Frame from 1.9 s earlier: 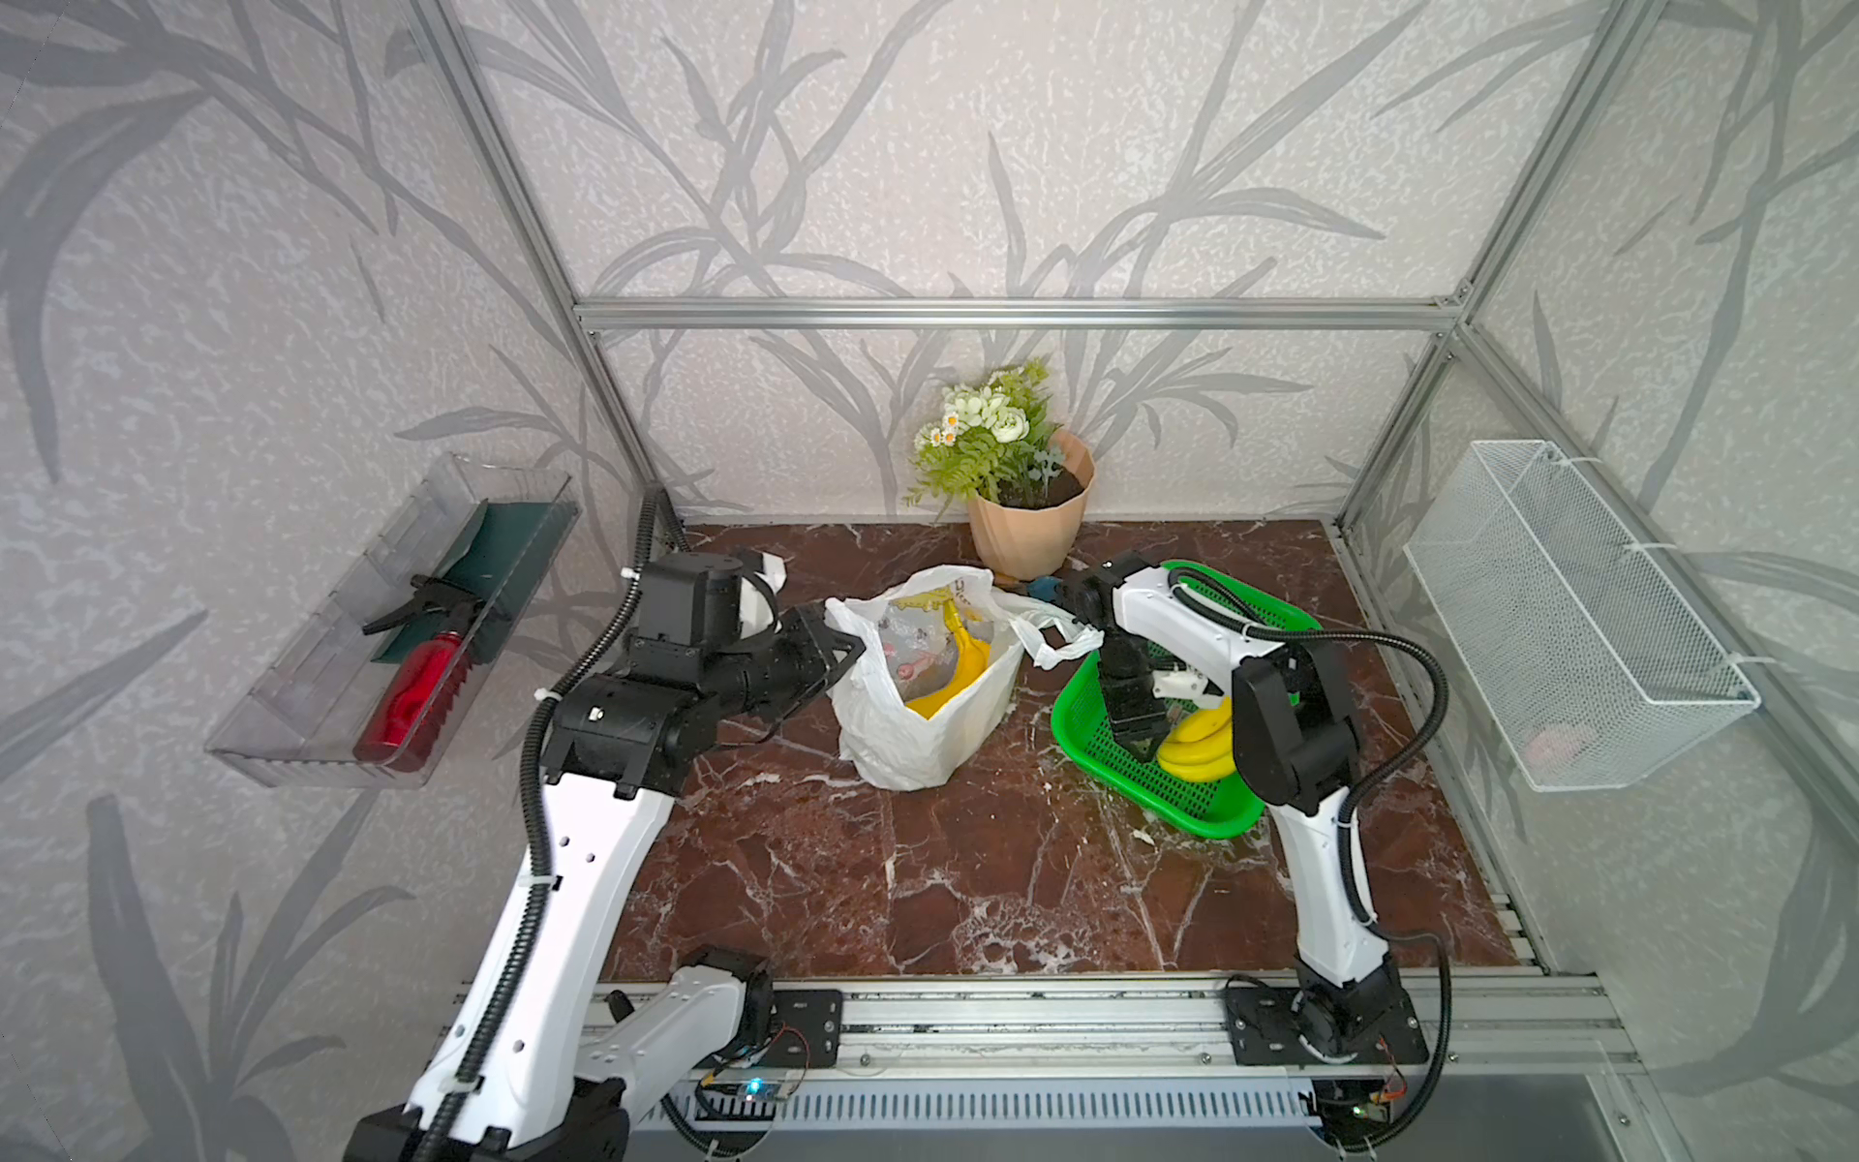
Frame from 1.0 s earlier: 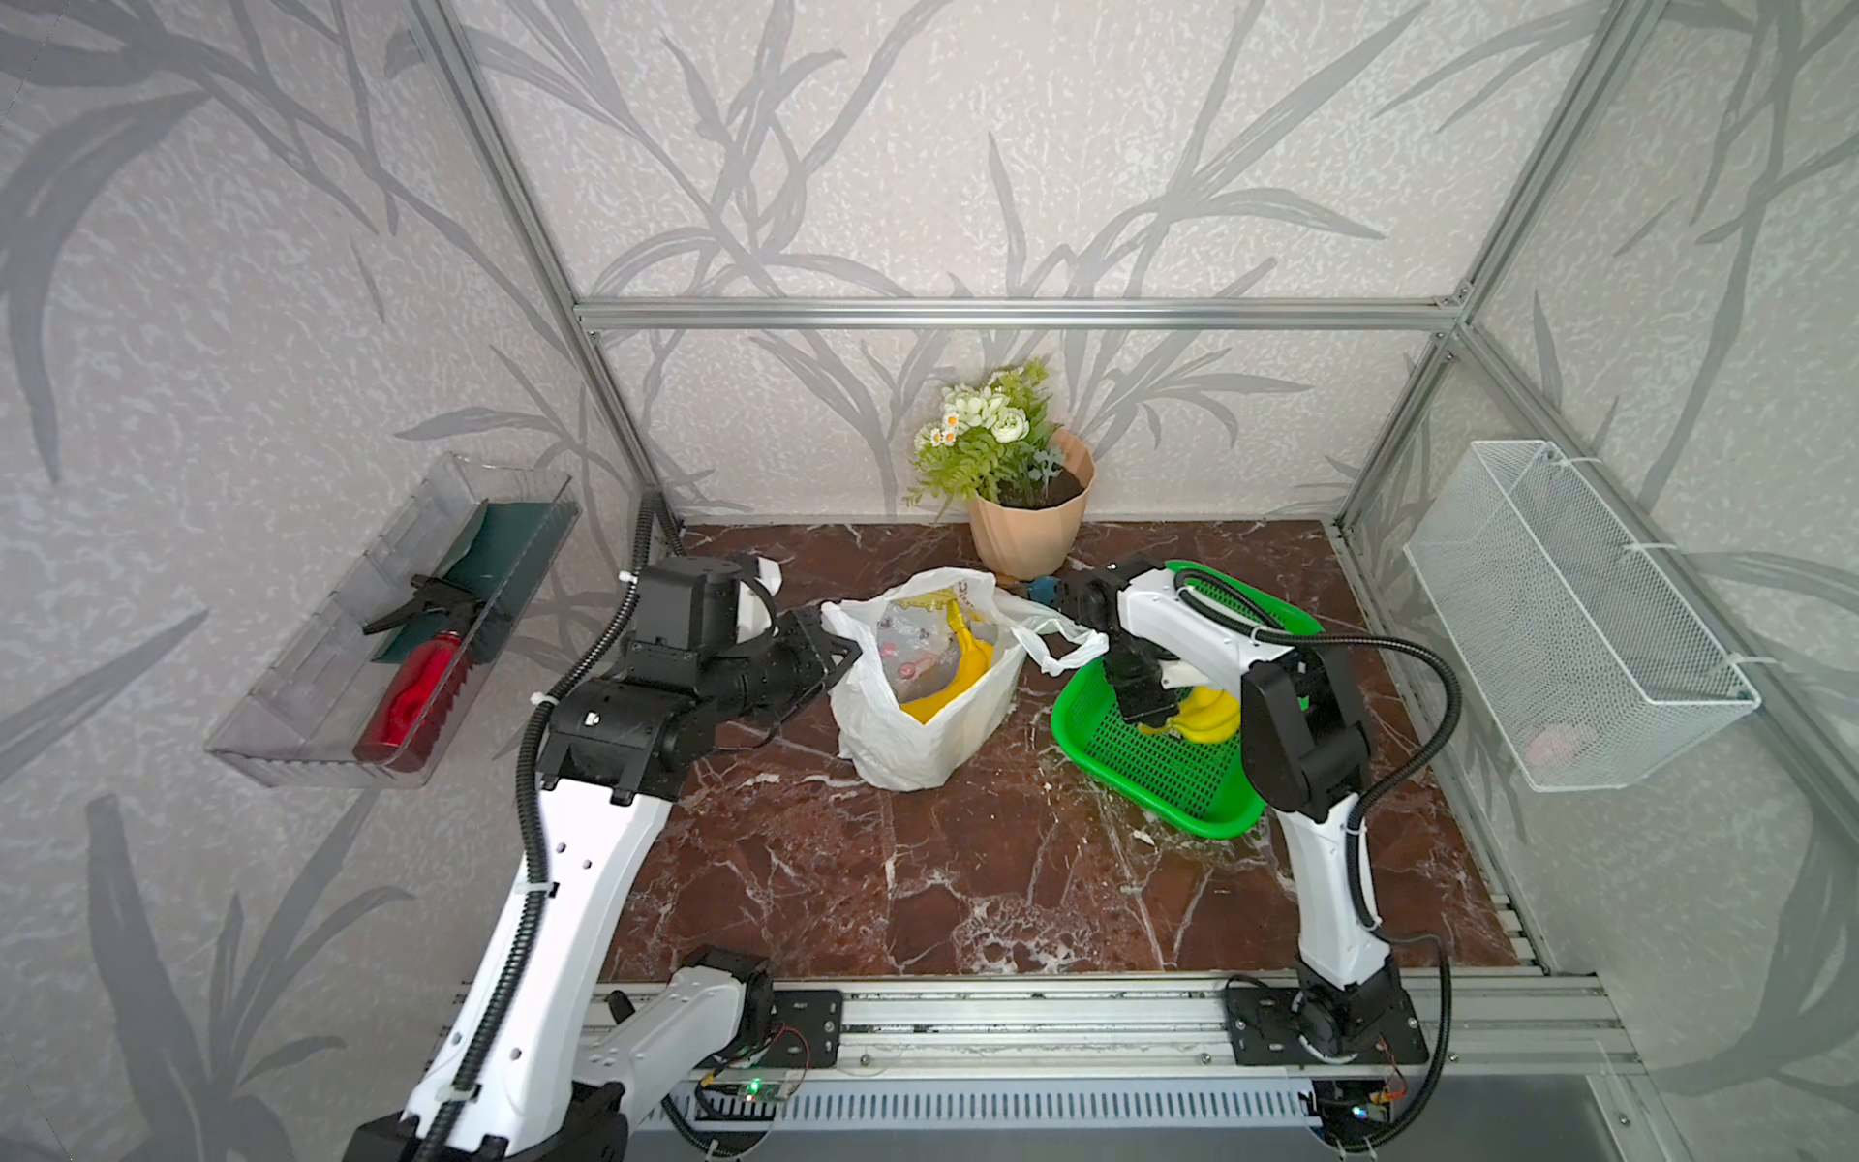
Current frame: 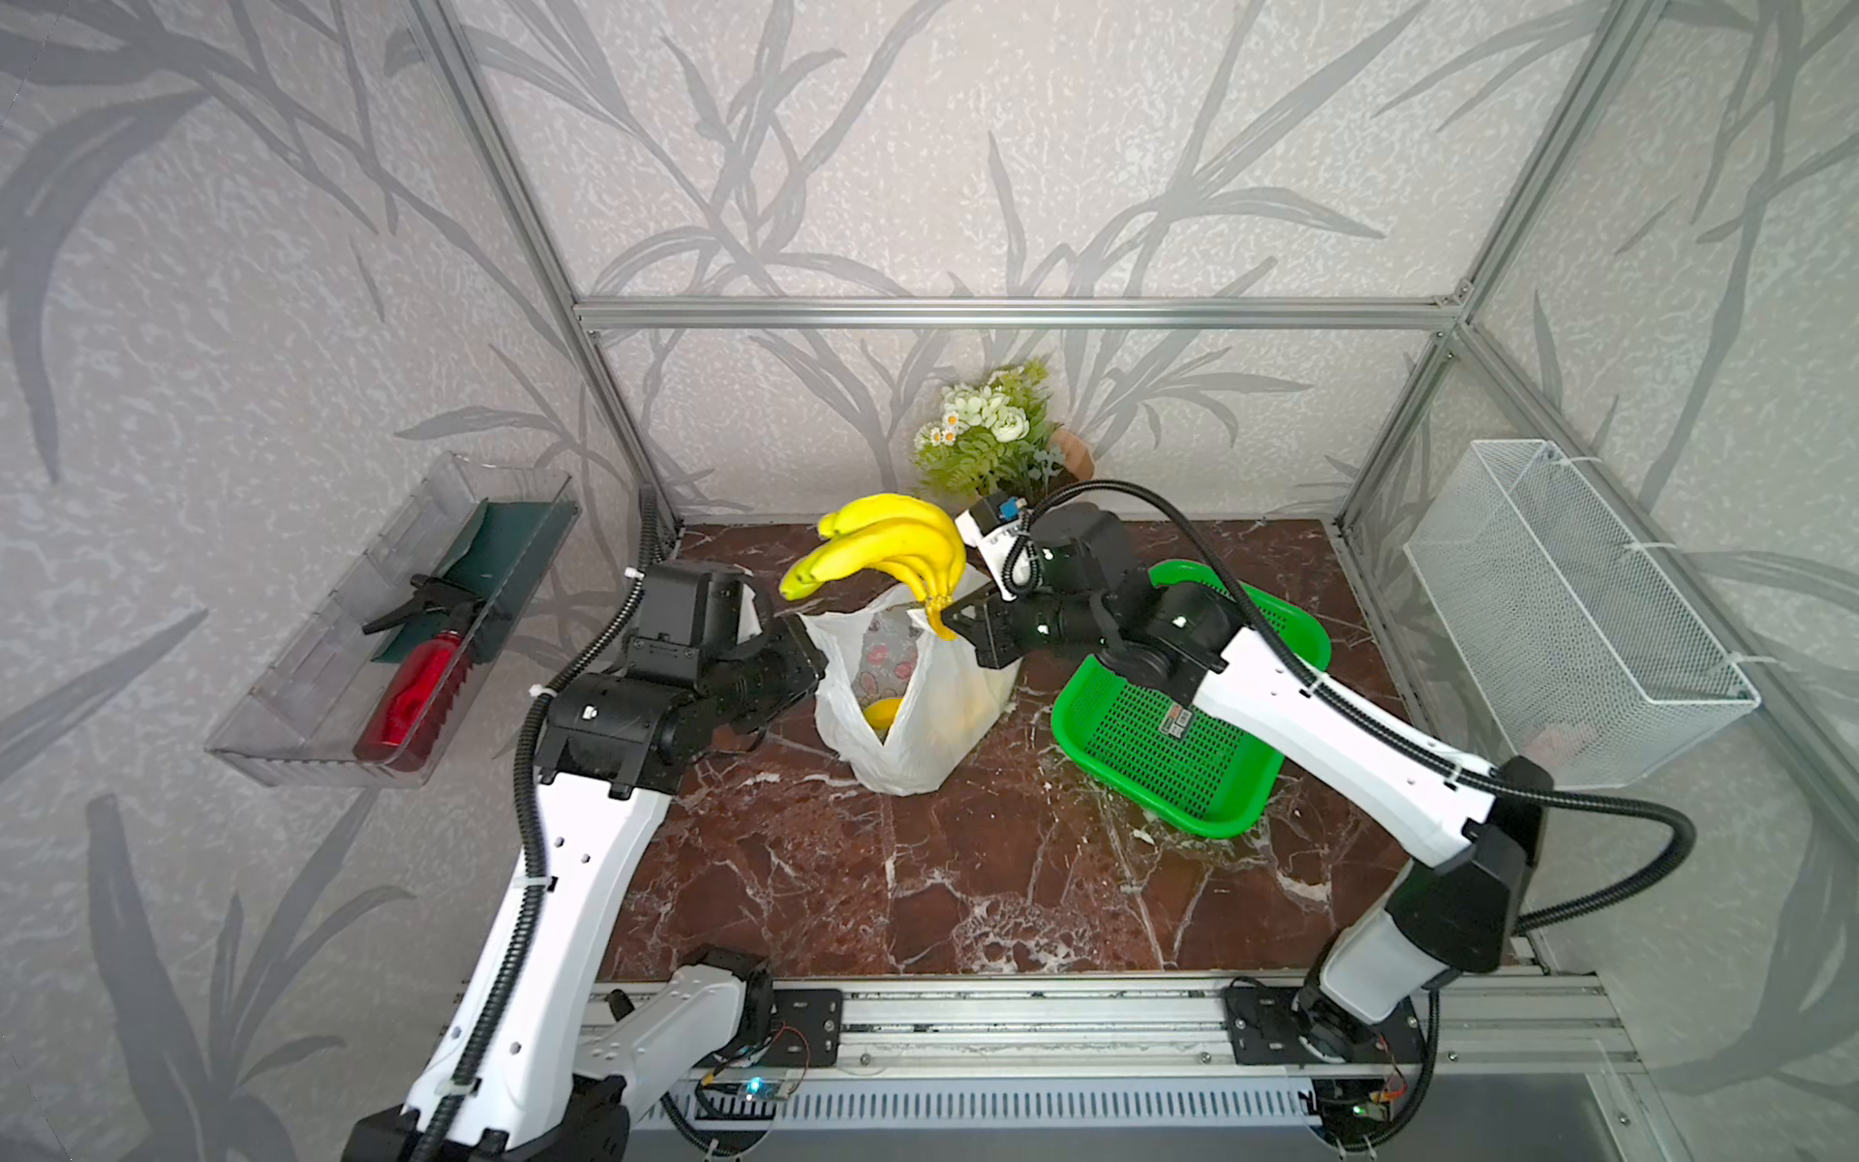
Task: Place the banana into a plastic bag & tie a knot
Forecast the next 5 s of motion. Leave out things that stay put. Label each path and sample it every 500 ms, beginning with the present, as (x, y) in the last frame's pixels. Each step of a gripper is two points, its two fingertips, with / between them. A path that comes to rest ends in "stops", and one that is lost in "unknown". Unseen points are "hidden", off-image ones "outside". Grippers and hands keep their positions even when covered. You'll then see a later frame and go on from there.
yellow banana bunch: (883, 552) (854, 537) (897, 609) (935, 616) (961, 660) (956, 707) (924, 680) (918, 676) (929, 691) (921, 697) (913, 702)
robot's left gripper: (824, 660)/(826, 659) (818, 667)/(819, 666) (816, 665)/(817, 664) (818, 666)/(820, 664) (829, 662)/(830, 661) (915, 689)/(916, 689) (930, 735)/(931, 734) (875, 743)/(877, 743) (817, 760)/(819, 760) (838, 740)/(840, 739) (868, 729)/(870, 728)
robot's right gripper: (945, 614)/(949, 613) (910, 585)/(913, 583) (934, 677)/(937, 676) (991, 668)/(994, 666) (1021, 708)/(1024, 706) (1036, 753)/(1040, 751) (993, 728)/(997, 726) (996, 725)/(1000, 723) (1017, 707)/(1020, 706) (996, 676)/(1000, 673) (972, 714)/(976, 712)

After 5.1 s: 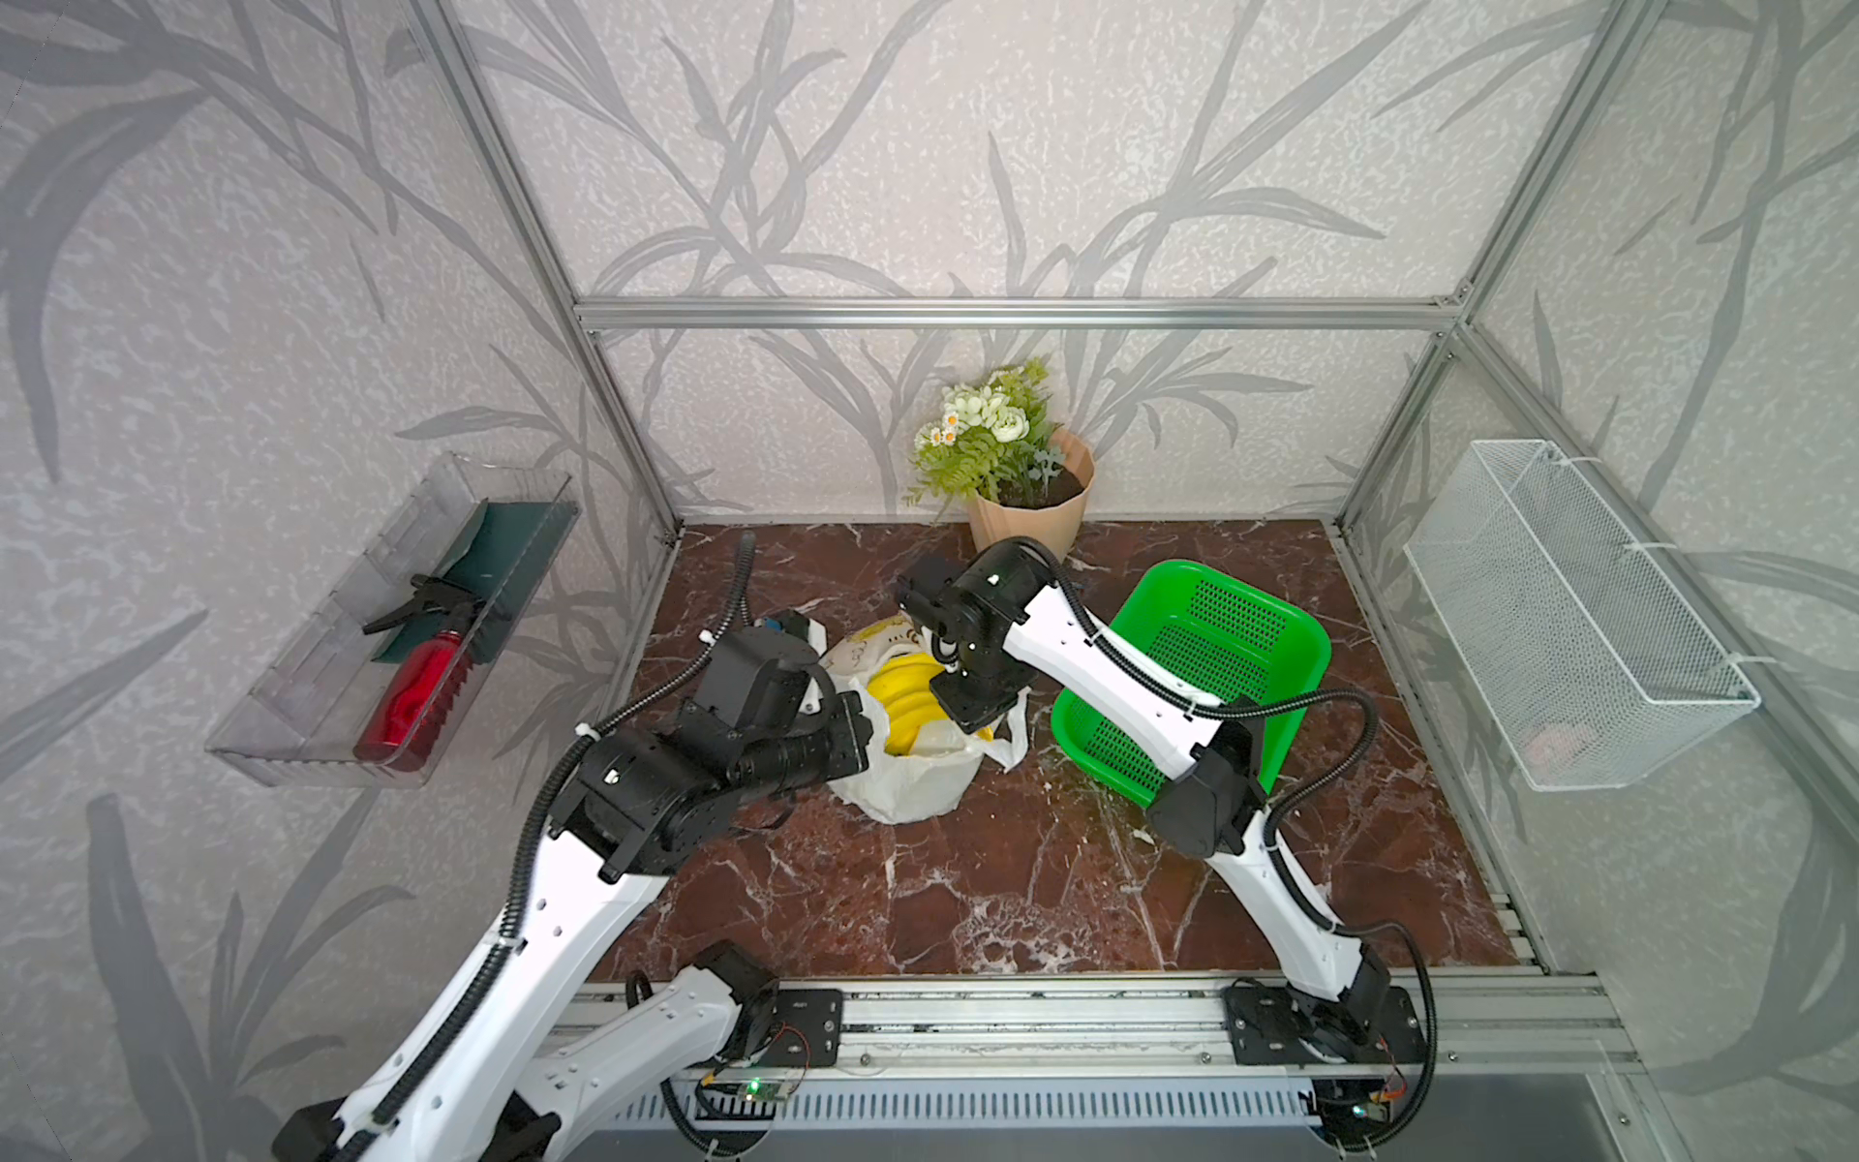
yellow banana bunch: (912, 703) (911, 712) (909, 720) (909, 720) (909, 720) (912, 723) (928, 738) (943, 752) stops
white plastic bag: (912, 718) (912, 718) (912, 718) (912, 718) (912, 718) (916, 718) (937, 718) (958, 718) stops
robot's left gripper: (869, 729)/(871, 728) (879, 720)/(880, 720) (873, 716)/(875, 715) (873, 716)/(874, 715) (874, 717)/(876, 716) (873, 715)/(875, 714) (852, 600)/(853, 600) (893, 578)/(894, 578) (858, 628)/(906, 621) (834, 600)/(895, 593) (872, 602)/(923, 599)
robot's right gripper: (976, 724)/(979, 721) (937, 707)/(959, 692) (1023, 723)/(1064, 694) (1001, 808)/(1040, 792) (1004, 791)/(1025, 786) (1016, 778)/(1018, 778) (1061, 628)/(1063, 629) (1096, 592)/(1098, 593) (1089, 624)/(1090, 625) stops

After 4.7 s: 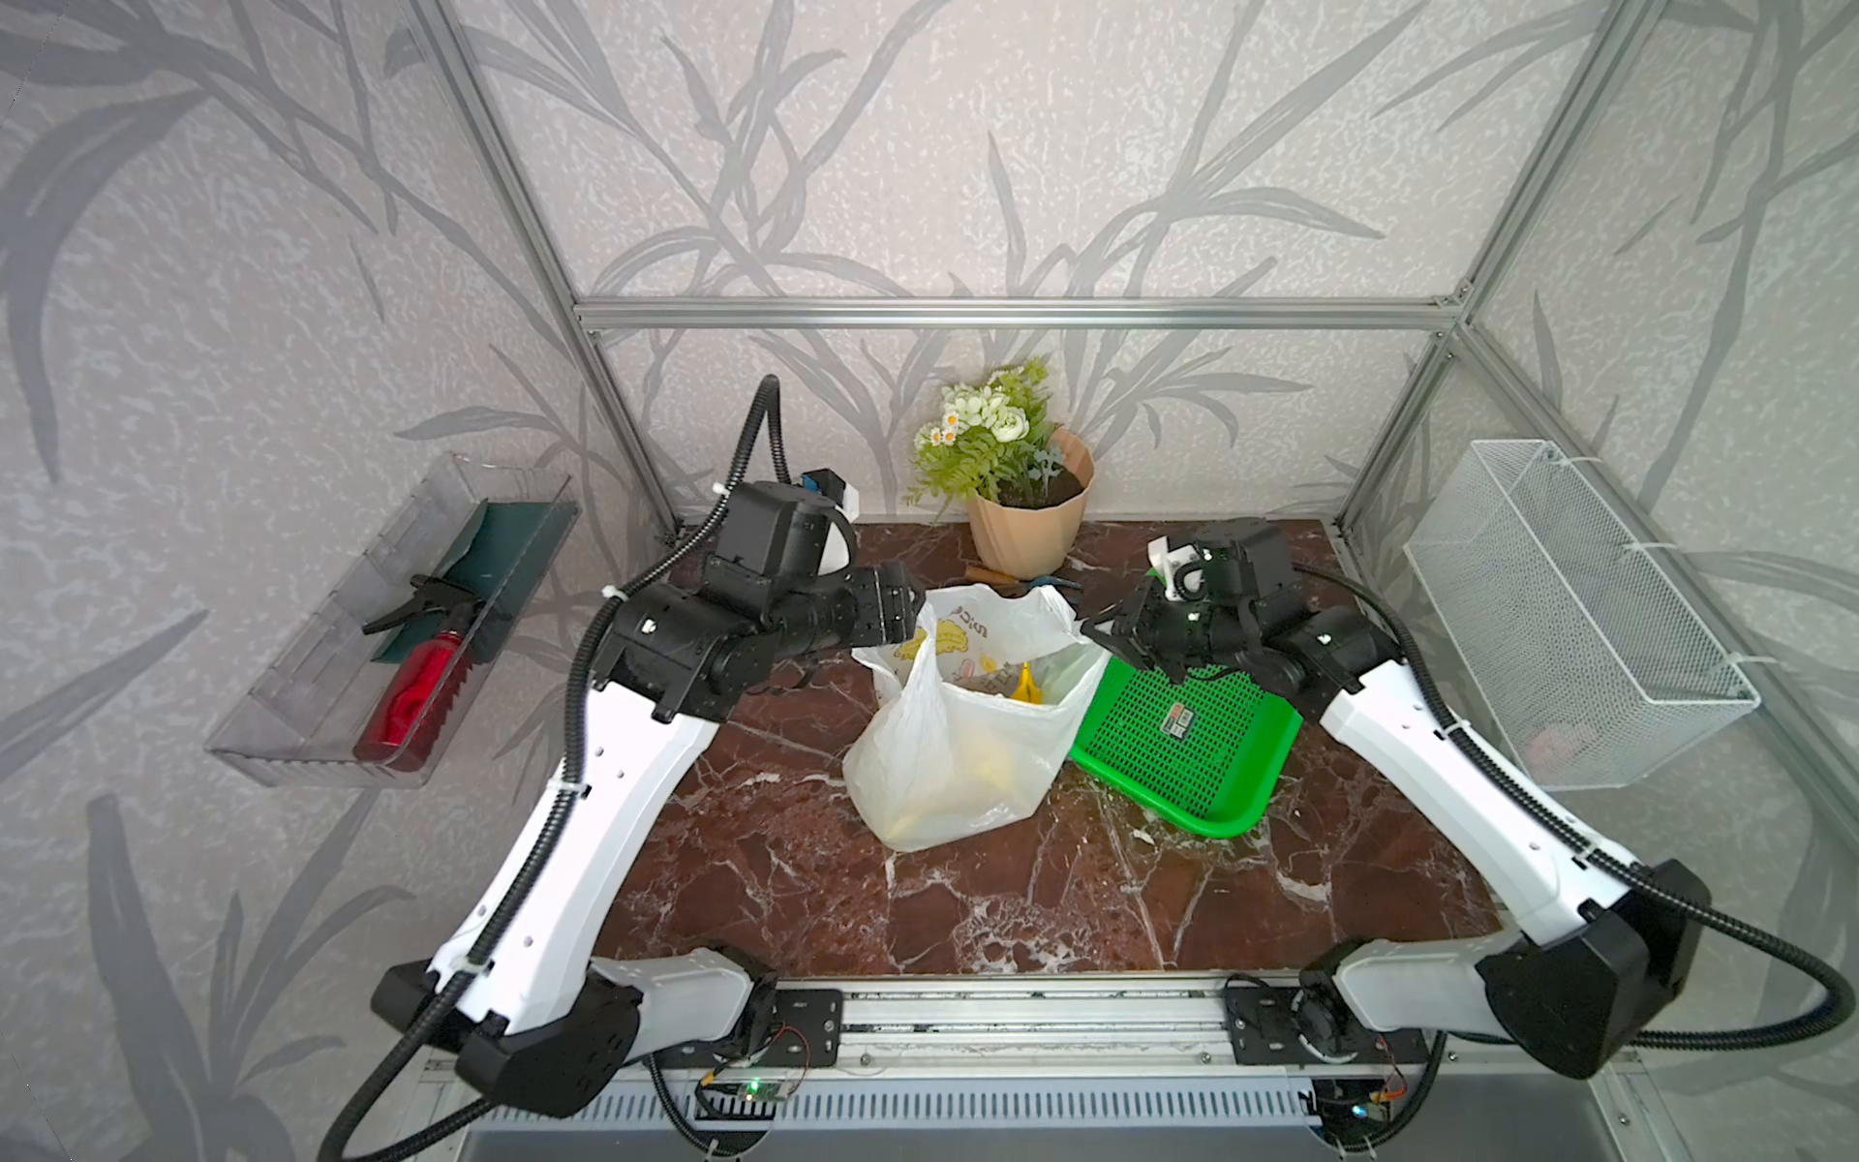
white plastic bag: (970, 718) (970, 718) (970, 718) (970, 718) (966, 713) (949, 699) stops
robot's left gripper: (859, 601)/(923, 595) (895, 596)/(924, 595) (880, 579)/(949, 577) (890, 581)/(958, 587) (916, 580)/(917, 580) (890, 541)/(891, 541) (903, 551)/(905, 550) (900, 558)/(902, 557) (888, 560)/(889, 560) (864, 563)/(888, 556) (889, 504)/(945, 508)
robot's right gripper: (1083, 627)/(1085, 628) (1081, 624)/(1082, 625) (1081, 625)/(1082, 626) (1081, 625)/(1082, 626) (1080, 629)/(1081, 630) (1013, 625)/(1047, 603) (849, 657)/(888, 611) (841, 612)/(870, 587) (845, 633)/(850, 629) (853, 657)/(894, 624) (991, 535)/(1041, 505)

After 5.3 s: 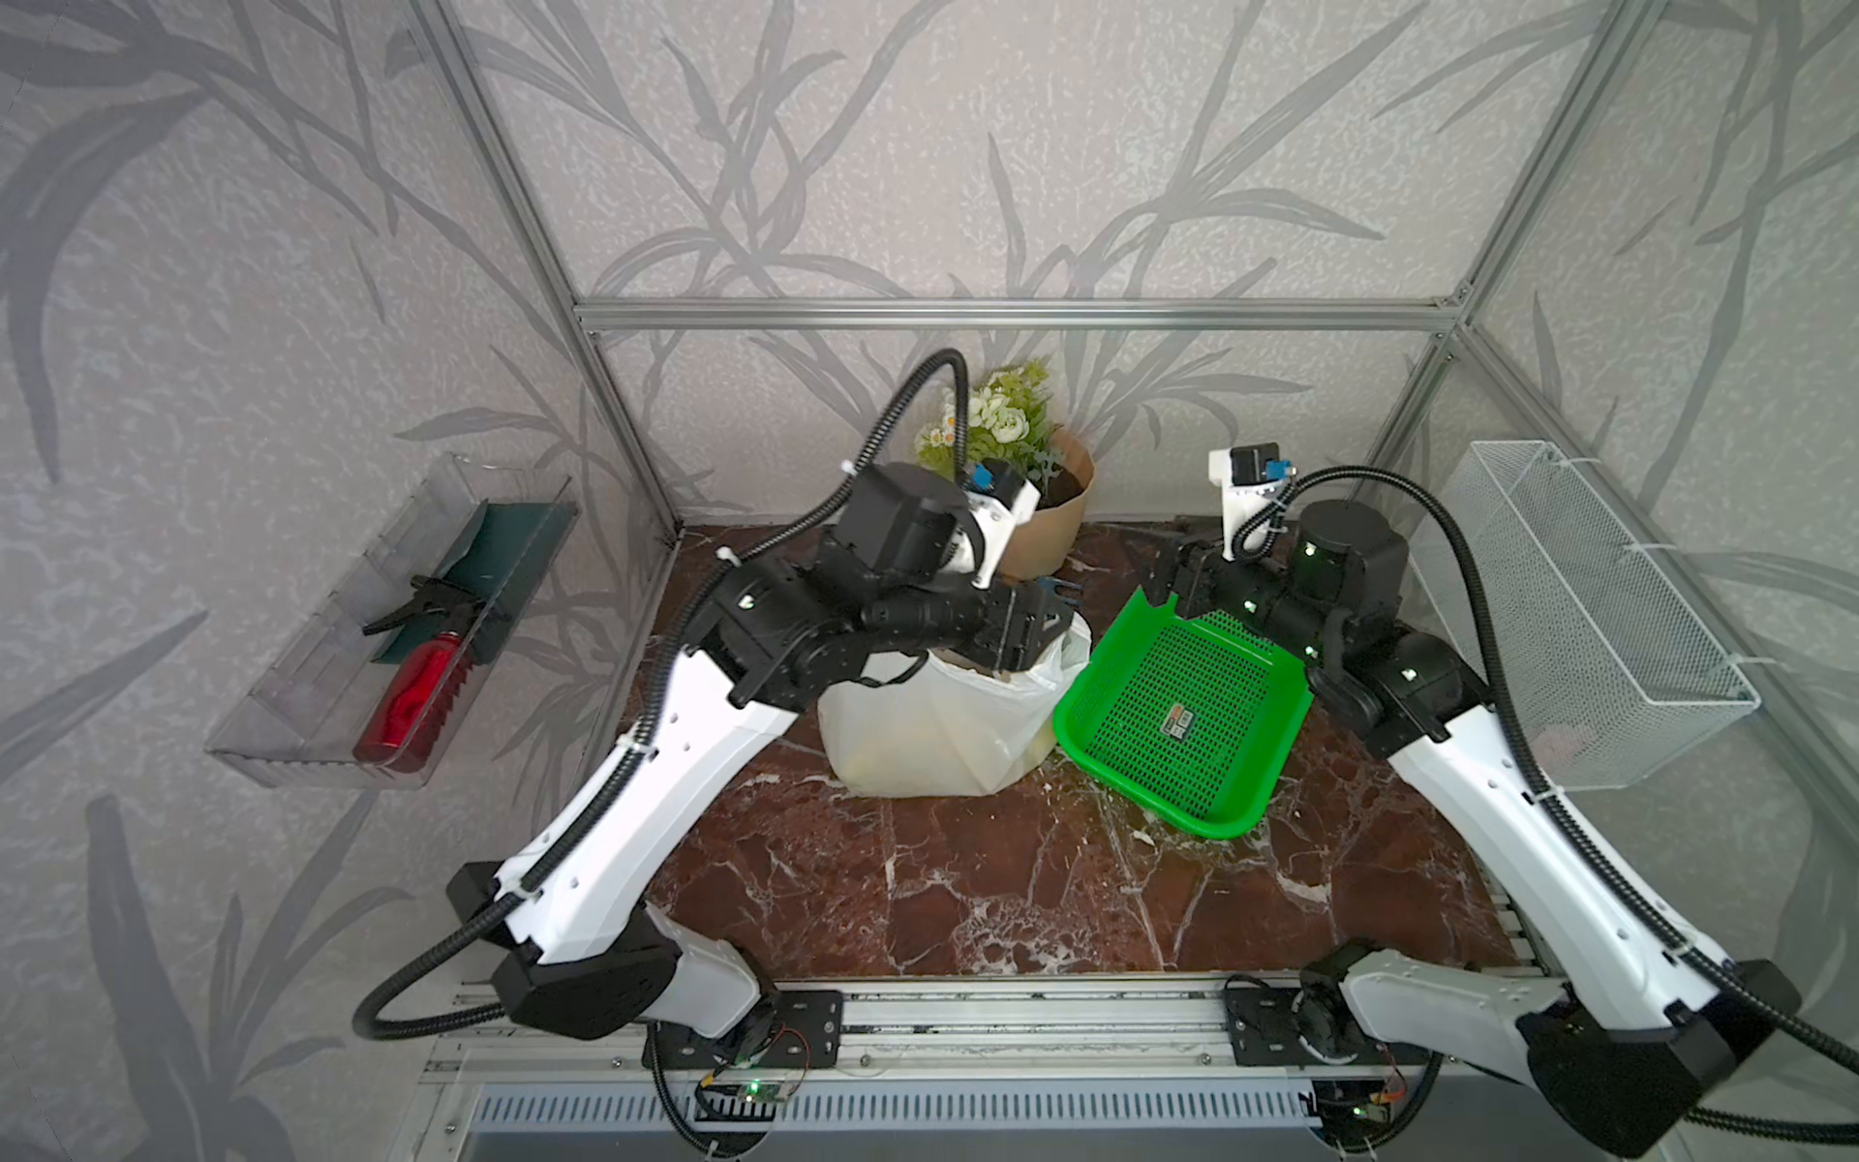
robot's left gripper: (1012, 593)/(1068, 615) (1020, 669)/(1059, 681) (1042, 656)/(1043, 657) (1020, 649)/(1068, 665) (1021, 662)/(1064, 677) (1030, 653)/(1032, 654) (1017, 604)/(1019, 604) (1017, 600)/(1019, 600) (974, 601)/(976, 601) (927, 598)/(928, 598) (914, 610)/(916, 610)
robot's right gripper: (1117, 535)/(1167, 523) (1150, 570)/(1196, 563) (1146, 582)/(1188, 577) (1140, 587)/(1181, 581) (1136, 587)/(1176, 581) (1108, 599)/(1151, 584) (996, 658)/(1053, 601) (969, 597)/(999, 580) (979, 612)/(981, 611) (968, 652)/(1002, 623) (1001, 581)/(1034, 554)

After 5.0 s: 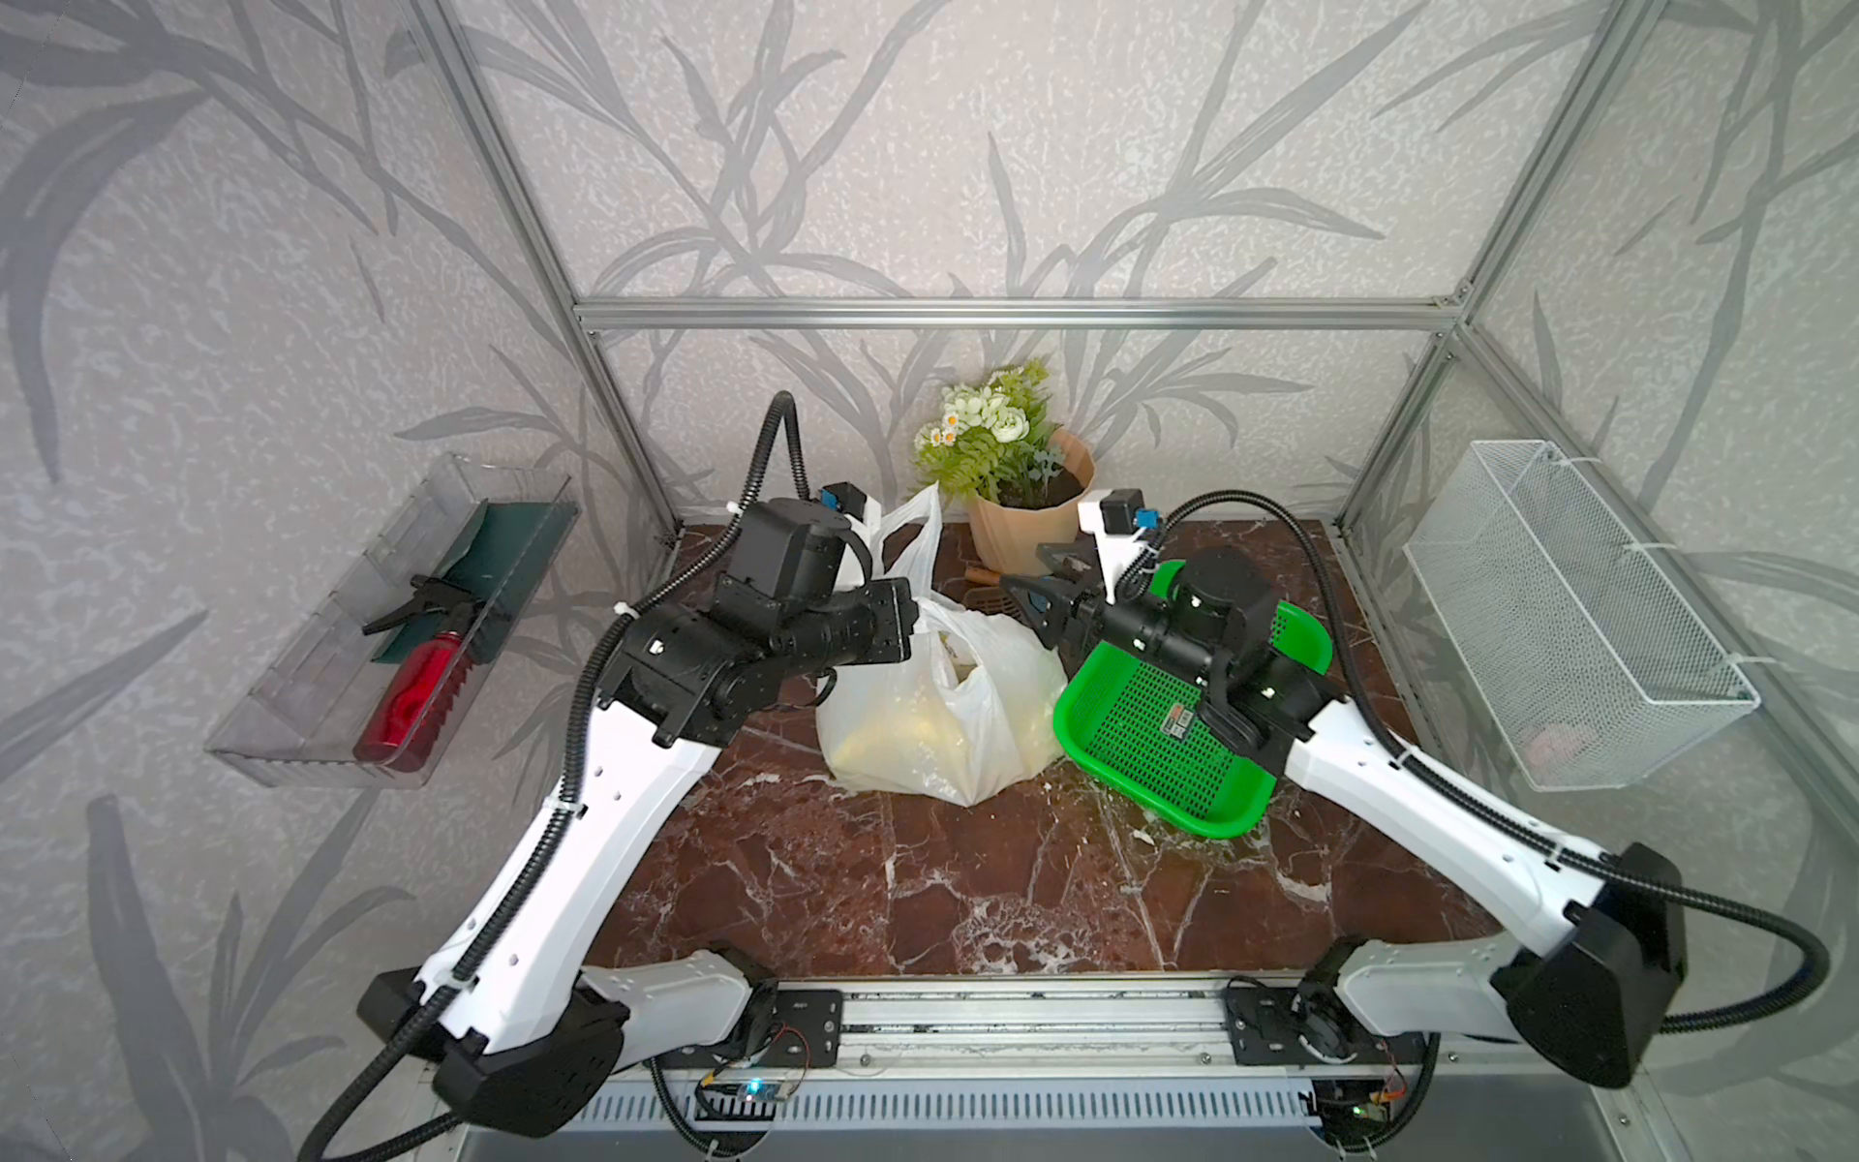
white plastic bag: (938, 691) (938, 691) (938, 691) (941, 694) (950, 699) (953, 708) (953, 718) stops
robot's left gripper: (914, 610)/(916, 610) (915, 611)/(916, 611) (921, 614)/(923, 613) (921, 609)/(923, 609) (923, 600)/(925, 600) (923, 607)/(924, 607) (902, 638)/(946, 611) (933, 698)/(985, 639) (945, 707)/(987, 679) (958, 671)/(974, 660) (964, 669)/(965, 668)
robot's right gripper: (1001, 581)/(1034, 554) (938, 512)/(959, 502) (913, 492)/(923, 488) (942, 507)/(943, 506) (978, 538)/(979, 537) (999, 599)/(1000, 599) (995, 619)/(997, 619) (997, 601)/(998, 602) (1002, 616)/(1003, 617) (1010, 664)/(1011, 664) (992, 669)/(993, 669)

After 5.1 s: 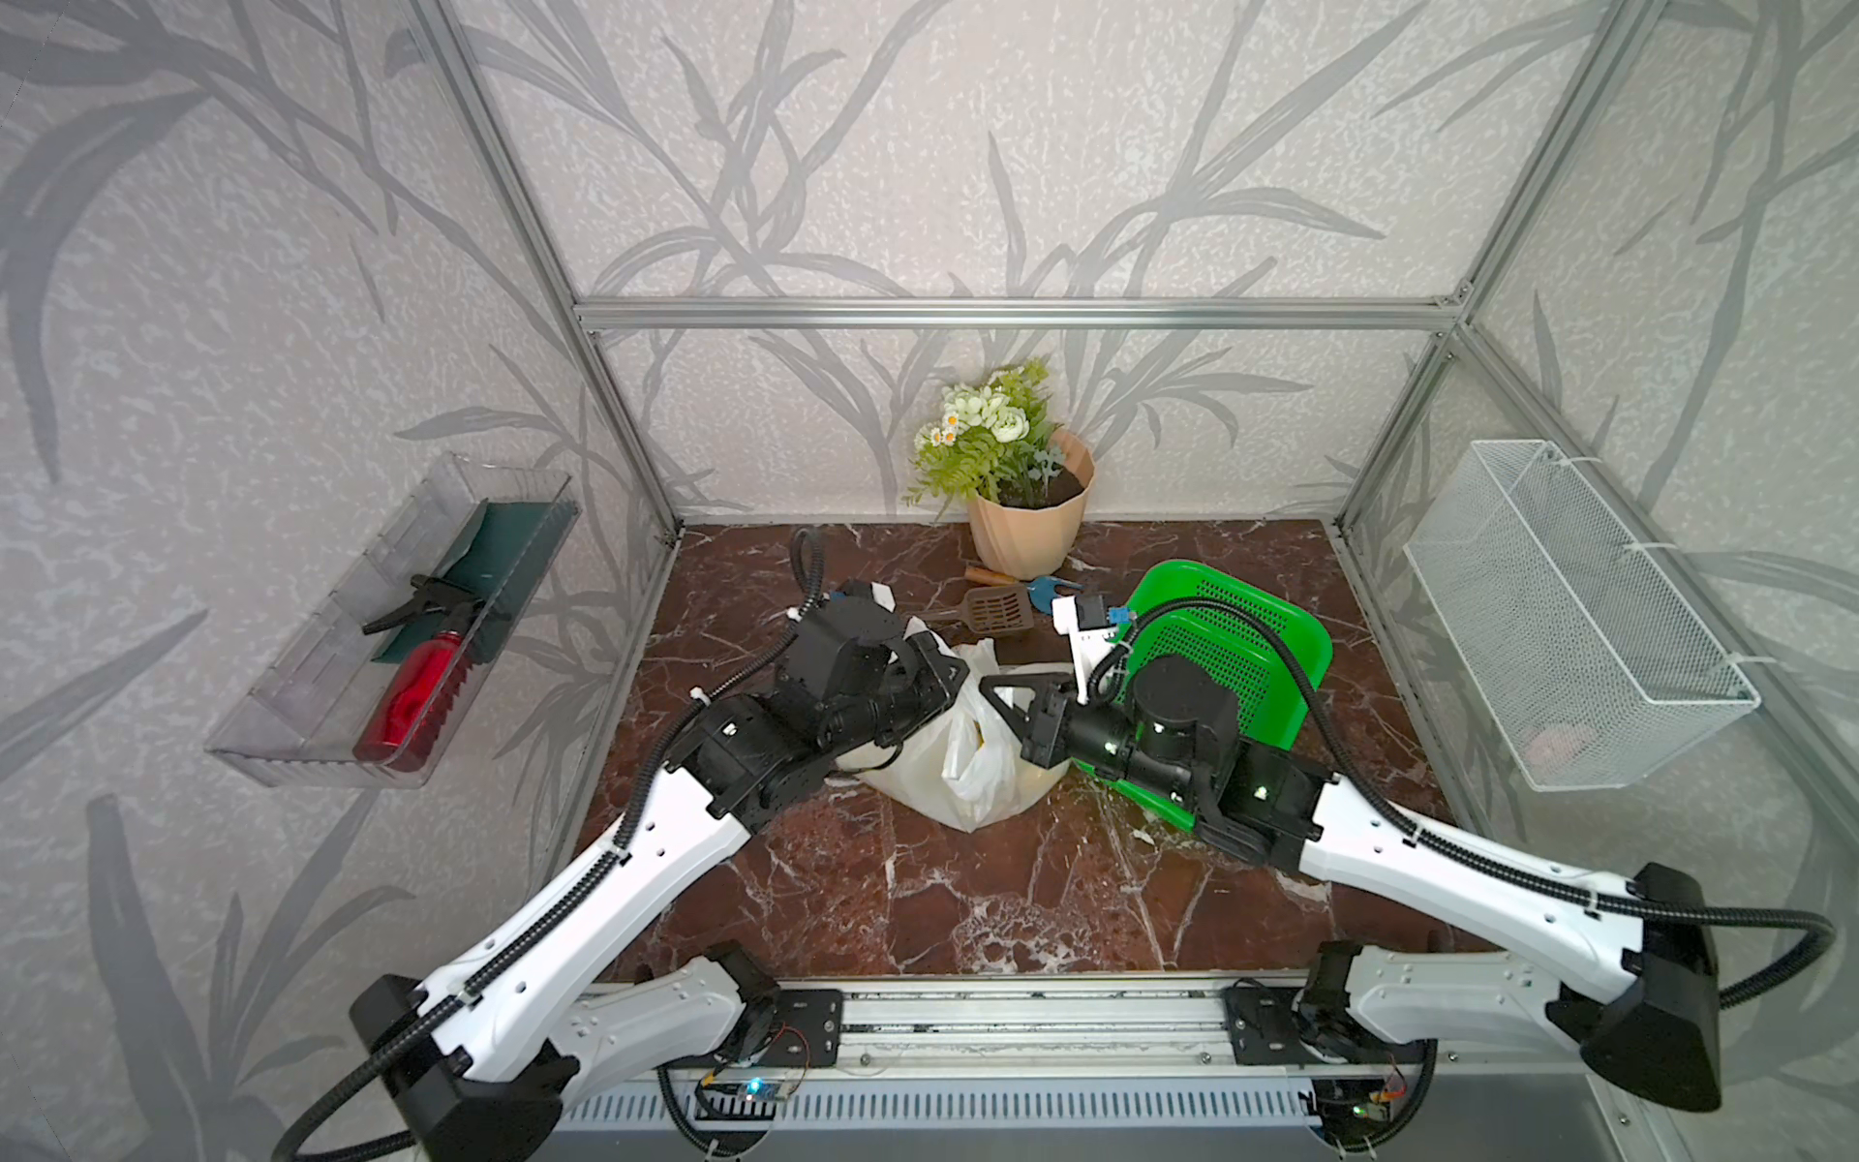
robot's left gripper: (962, 667)/(963, 666) (958, 671)/(959, 670) (904, 735)/(946, 676) (911, 773)/(953, 696) (931, 797)/(971, 718) (916, 774)/(957, 723) (934, 759)/(960, 731) (949, 744)/(951, 742) (974, 697)/(975, 696) stops
robot's right gripper: (981, 685)/(982, 685) (937, 760)/(938, 758) (925, 775)/(926, 773) (926, 798)/(927, 796) (928, 808)/(928, 805) (927, 809)/(927, 807) (922, 812)/(922, 810) (926, 811)/(926, 809) (998, 774)/(1032, 736) (1040, 709)/(1063, 752) (982, 690)/(991, 755)

